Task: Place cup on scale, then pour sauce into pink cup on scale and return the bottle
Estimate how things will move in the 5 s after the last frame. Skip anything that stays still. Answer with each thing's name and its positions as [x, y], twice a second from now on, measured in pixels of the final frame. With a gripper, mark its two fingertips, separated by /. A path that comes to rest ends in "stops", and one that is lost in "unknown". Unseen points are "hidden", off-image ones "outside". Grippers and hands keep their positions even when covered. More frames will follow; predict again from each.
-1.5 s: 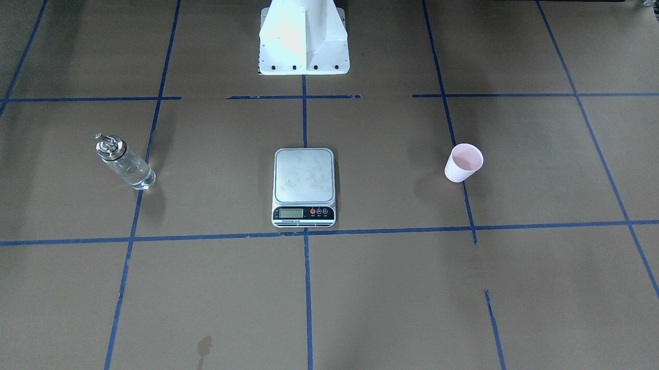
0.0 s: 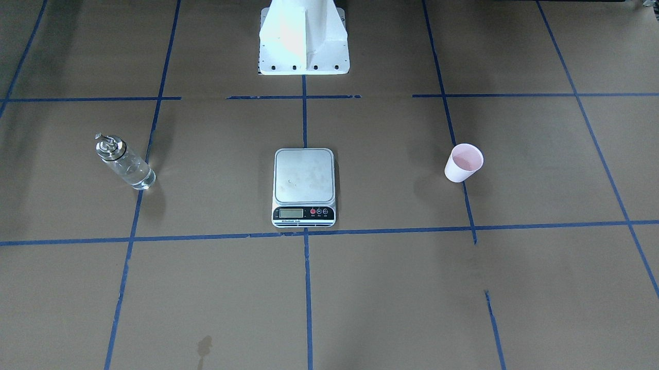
pink cup: [463, 162] [463, 162] [463, 162] [461, 160] [459, 157] [428, 157] [370, 159] [323, 162] [314, 167] [311, 168] [309, 168]
robot's left gripper: outside [569, 162]/[534, 153] [509, 159]/[476, 155] [495, 158]/[463, 155] [481, 160]/[469, 158] [451, 151]/[450, 151] [377, 140]/[376, 140] [335, 161]/[333, 161] [324, 162]/[323, 162] [321, 162]/[318, 162] [322, 162]/[312, 162]

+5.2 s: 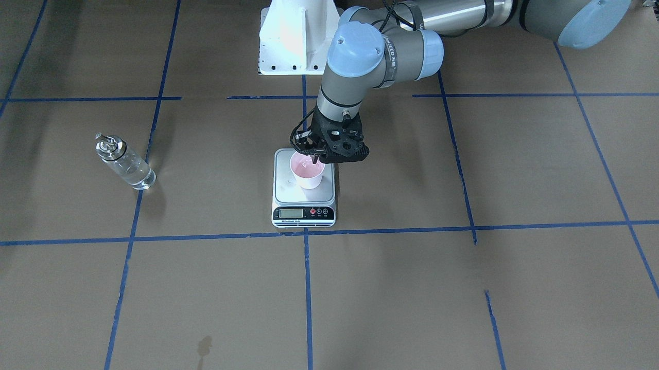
robot's left gripper: [321, 161]/[311, 162] [319, 159]/[309, 159] [351, 143]/[334, 143] [394, 129]/[375, 127] [402, 137]/[382, 136] [399, 151]/[378, 151] stops
robot's right gripper: outside outside outside outside [63, 176]/[30, 196] [61, 150]/[31, 172] [101, 131]/[74, 155] [136, 130]/[109, 151] [144, 132]/[114, 151] [147, 140]/[114, 153] [147, 147]/[110, 155]

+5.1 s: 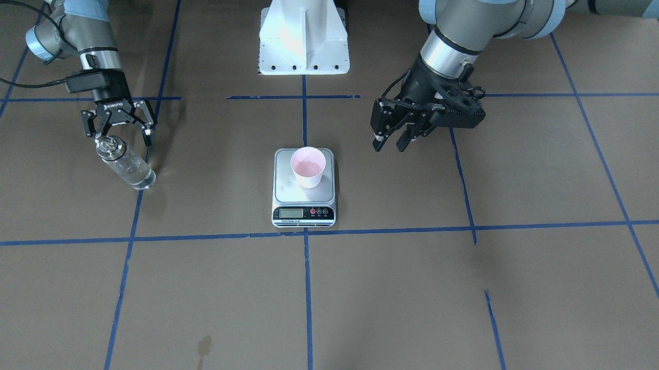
clear bottle with metal spout: [126, 162] [126, 162] [126, 162] [126, 162] [125, 162] [125, 162] [124, 162] [123, 163] [122, 163] [131, 164] [161, 166]
robot's right gripper: [148, 148]/[110, 155] [146, 150]/[108, 155] [145, 152]/[107, 157] [156, 158]/[119, 162] [156, 162]/[119, 166] [152, 163]/[115, 167] [147, 170]/[109, 173] [148, 175]/[114, 177] [143, 178]/[115, 180] [146, 180]/[116, 183] [174, 181]/[145, 184]

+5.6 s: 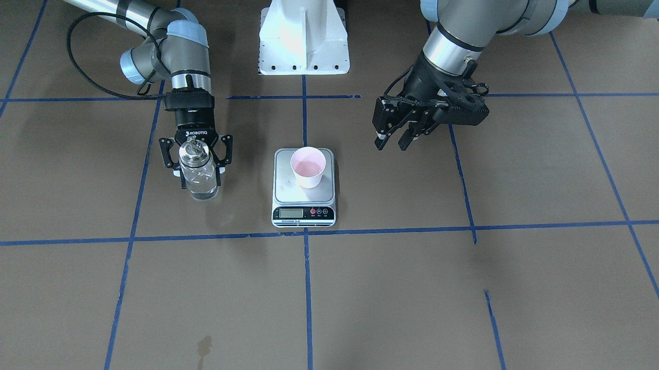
clear bottle with metal spout: [199, 169] [211, 166] [219, 166] [228, 166] [232, 167] [234, 168] stops
robot's right gripper: [217, 187]/[187, 190] [227, 185]/[196, 188] [238, 183]/[208, 185] [235, 183]/[209, 181] [230, 183]/[211, 179] [231, 185]/[218, 180] [231, 185]/[222, 180] [229, 187]/[224, 182] [227, 187]/[225, 182] [228, 186]/[228, 181] [228, 186]/[231, 180]

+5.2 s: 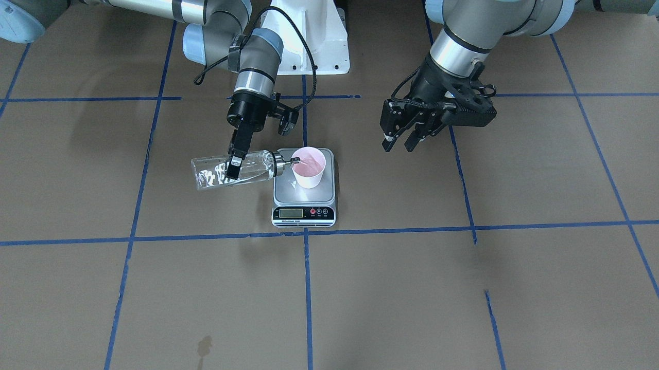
clear bottle with metal spout: [239, 169] [240, 169] [242, 169] [238, 171] [232, 174] [222, 174] [212, 174] [194, 174] [172, 174] [153, 172] [137, 171]
robot's right gripper: [228, 186]/[231, 180] [230, 185]/[232, 179] [233, 186]/[231, 179] [233, 189]/[225, 182] [232, 191]/[217, 185] [226, 192]/[206, 189] [225, 193]/[199, 190] [206, 191]/[177, 191] [193, 192]/[163, 194] [179, 191]/[150, 193] [157, 188]/[129, 191]

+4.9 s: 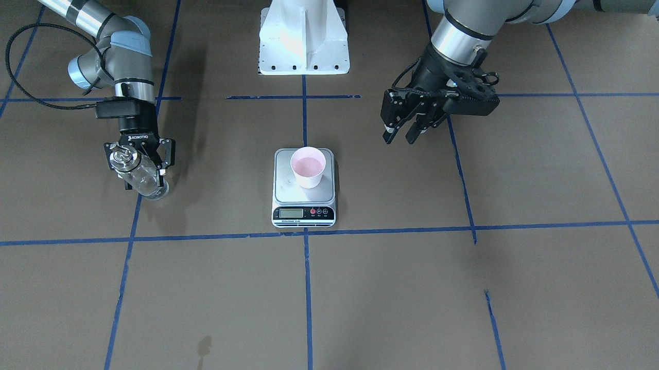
robot's right gripper: [160, 188]/[132, 191] [155, 190]/[128, 192] [152, 192]/[124, 194] [155, 190]/[122, 192] [156, 188]/[117, 190] [161, 179]/[122, 182] [159, 164]/[120, 167] [150, 154]/[111, 157] [115, 147]/[77, 151] [92, 156]/[52, 159] [42, 179]/[6, 182]

